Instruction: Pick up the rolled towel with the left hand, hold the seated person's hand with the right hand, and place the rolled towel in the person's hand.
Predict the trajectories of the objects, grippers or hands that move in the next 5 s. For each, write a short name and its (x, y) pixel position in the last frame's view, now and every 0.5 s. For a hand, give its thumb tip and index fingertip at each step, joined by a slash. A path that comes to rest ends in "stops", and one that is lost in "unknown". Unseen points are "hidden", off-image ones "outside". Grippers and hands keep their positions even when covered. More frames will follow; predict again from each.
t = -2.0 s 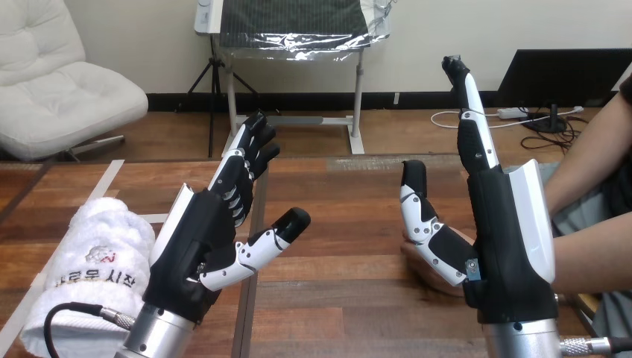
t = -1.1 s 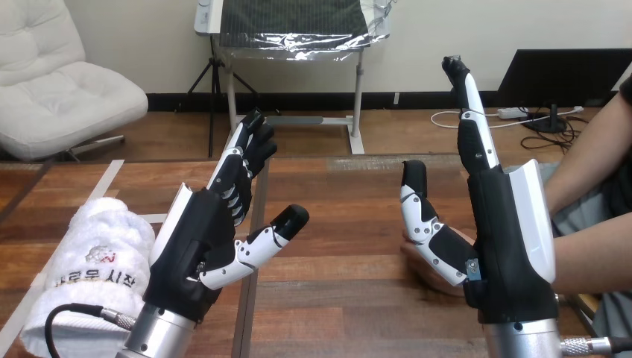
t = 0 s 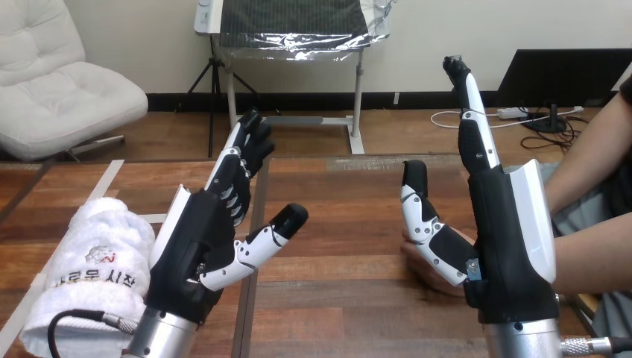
left robot hand: (300, 210)/(255, 112) (297, 204)/(224, 104) (263, 197)/(177, 98) (228, 190)/(130, 93) (194, 195)/(99, 111) (175, 199)/(83, 128) (172, 208)/(81, 147) (175, 233)/(89, 181) (176, 257)/(93, 216) (174, 260)/(89, 227) (170, 267)/(83, 239)
right robot hand: (415, 163)/(450, 59) (416, 163)/(451, 59) (416, 163)/(452, 59) (417, 163)/(452, 59) (416, 163)/(452, 60) (416, 163)/(451, 61) (415, 164)/(450, 62) (412, 166)/(446, 63) (410, 169)/(441, 68) stops

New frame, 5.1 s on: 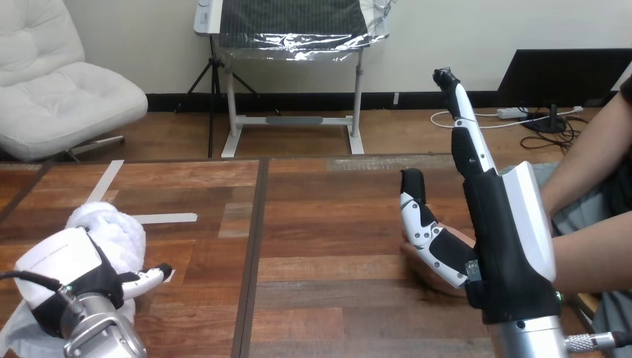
rolled white towel: (81, 284) (76, 286) (70, 288) (68, 290) (74, 290) (95, 288) (134, 283) (171, 277) (203, 260) (233, 240) (259, 216)
left robot hand: (168, 269)/(81, 241) (149, 281)/(73, 249) (127, 293)/(65, 256) (120, 296)/(62, 258) (117, 296)/(63, 254) (127, 294)/(79, 249) (156, 291)/(114, 243) (192, 284)/(145, 243) (221, 267)/(172, 232) (248, 246)/(197, 218) (270, 225)/(219, 194)

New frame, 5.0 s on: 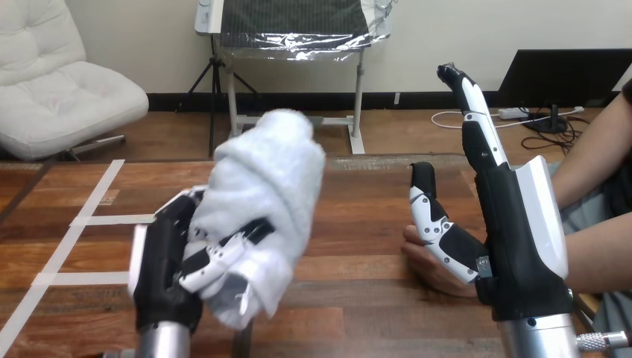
rolled white towel: (259, 216) (284, 201) (293, 203) (302, 205) (310, 208) (308, 208) (307, 208) (304, 208) (299, 207) (295, 205) (297, 202)
left robot hand: (270, 225)/(219, 194) (293, 212)/(240, 178) (302, 214)/(249, 179) (310, 216)/(257, 181) (318, 218)/(266, 182) (316, 218)/(264, 182) (314, 219)/(262, 183) (311, 219)/(260, 182) (306, 218)/(255, 180) (302, 215)/(250, 177) (303, 214)/(250, 174)
right robot hand: (422, 165)/(443, 67) (427, 163)/(447, 67) (447, 204)/(460, 108) (467, 246)/(473, 148) (488, 287)/(486, 189) (509, 297)/(500, 203) (529, 307)/(513, 217) (547, 315)/(524, 229) (551, 318)/(522, 233) (550, 324)/(518, 243) (548, 324)/(515, 246)

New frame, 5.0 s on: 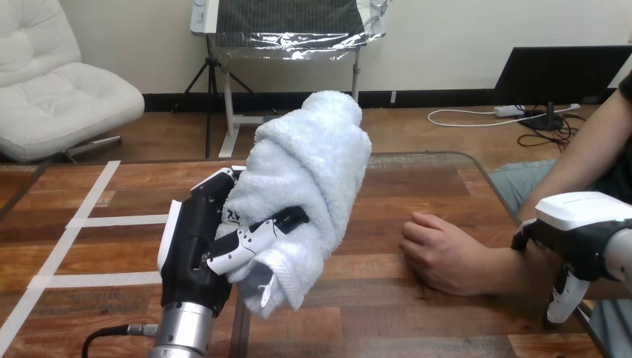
rolled white towel: (297, 202) (297, 203) (296, 203) (295, 205) (294, 206) (290, 209) (287, 209) (285, 208) (284, 206) (280, 207) (279, 211)
left robot hand: (303, 214)/(250, 174) (303, 215)/(249, 175) (302, 216)/(249, 176) (301, 218)/(248, 177) (300, 219)/(247, 178) (297, 221)/(244, 181) (294, 221)/(241, 182) (293, 220)/(240, 181) (292, 218)/(238, 180) (289, 218)/(235, 180) (287, 221)/(236, 184)
right robot hand: (548, 324)/(515, 246) (547, 326)/(513, 247) (546, 327)/(511, 248) (547, 327)/(513, 248) (549, 327)/(516, 247) (544, 316)/(518, 246) (541, 312)/(521, 246) (533, 305)/(519, 246) (527, 301)/(519, 244) stops

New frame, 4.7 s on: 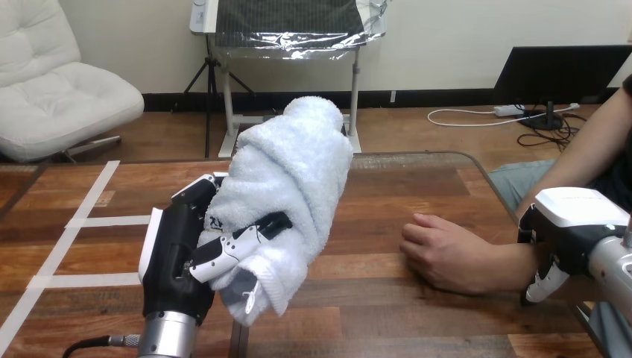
rolled white towel: (278, 208) (280, 214) (282, 219) (290, 218) (298, 219) (311, 219) (324, 212) (336, 204) (347, 194) (365, 186) (374, 182)
left robot hand: (287, 219)/(234, 181) (287, 223)/(237, 186) (289, 226)/(241, 191) (294, 223)/(249, 191) (302, 220)/(260, 193) (315, 218)/(275, 194) (330, 211)/(291, 187) (344, 202)/(304, 178) (358, 192)/(317, 168) (377, 184)/(334, 160) (388, 180)/(344, 155)
right robot hand: (525, 301)/(520, 243) (526, 300)/(522, 242) (526, 298)/(524, 241) (526, 295)/(525, 237) (525, 289)/(526, 230) (522, 282)/(526, 221) (519, 277)/(525, 215) (518, 272)/(524, 210) (515, 268)/(523, 206) (512, 262)/(520, 199) (511, 258)/(519, 195)
person's hand: (421, 226)/(410, 220) (421, 228)/(409, 222) (420, 230)/(405, 224) (415, 228)/(392, 221) (413, 215)/(386, 200) (408, 200)/(382, 176) (405, 193)/(383, 158) (404, 190)/(387, 142) (402, 197)/(395, 124) (407, 184)/(404, 105) (410, 170)/(405, 102)

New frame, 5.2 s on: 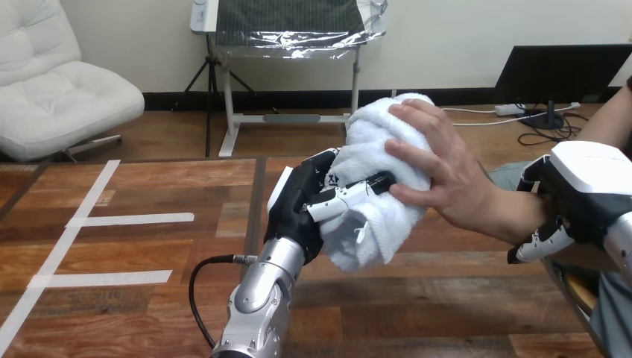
rolled white towel: (376, 181) (379, 182) (382, 185) (384, 187) (397, 184) (413, 180) (426, 169) (424, 158) (413, 157) (406, 165) (411, 175)
left robot hand: (392, 178)/(347, 153) (396, 179)/(351, 154) (399, 183)/(354, 156) (401, 184)/(355, 157) (412, 185)/(368, 156) (424, 186)/(383, 154) (434, 181)/(394, 146) (430, 173)/(390, 136) (412, 171)/(374, 128) (385, 172)/(353, 119) (357, 166)/(327, 106)
right robot hand: (511, 257)/(519, 194) (512, 257)/(520, 194) (513, 258)/(522, 195) (514, 259)/(523, 196) (515, 259)/(523, 187) (516, 259)/(523, 176) (515, 250)/(521, 154) (505, 239)/(517, 136) (487, 229)/(504, 132) (464, 207)/(480, 121) (449, 180)/(472, 89)
person's hand: (411, 166)/(404, 102) (413, 166)/(406, 103) (415, 168)/(407, 105) (416, 169)/(409, 106) (428, 163)/(424, 102) (443, 156)/(442, 96) (453, 146)/(451, 86) (451, 134)/(445, 74) (439, 135)/(429, 75) (428, 146)/(408, 89) (425, 154)/(405, 103)

